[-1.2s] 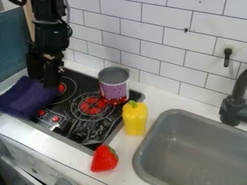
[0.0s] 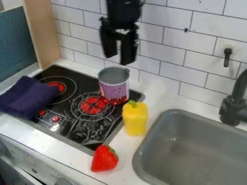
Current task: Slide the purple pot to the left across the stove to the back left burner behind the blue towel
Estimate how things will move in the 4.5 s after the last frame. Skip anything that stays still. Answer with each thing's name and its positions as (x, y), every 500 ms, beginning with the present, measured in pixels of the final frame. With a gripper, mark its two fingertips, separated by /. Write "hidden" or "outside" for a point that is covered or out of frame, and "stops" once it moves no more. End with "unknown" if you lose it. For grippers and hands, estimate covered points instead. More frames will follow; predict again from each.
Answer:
purple pot: (114, 85) (114, 85) (114, 85) (114, 85) (105, 83) (93, 79) (70, 74) (56, 71) (51, 71) hidden
black robot gripper: (111, 56)/(126, 64) (131, 69)/(151, 78) (137, 78)/(157, 87) (141, 89)/(162, 98) (127, 89)/(148, 97) (110, 87)/(131, 93) (85, 83)/(105, 88) (69, 76)/(90, 80) (62, 75)/(83, 80) (43, 85)/(61, 95)

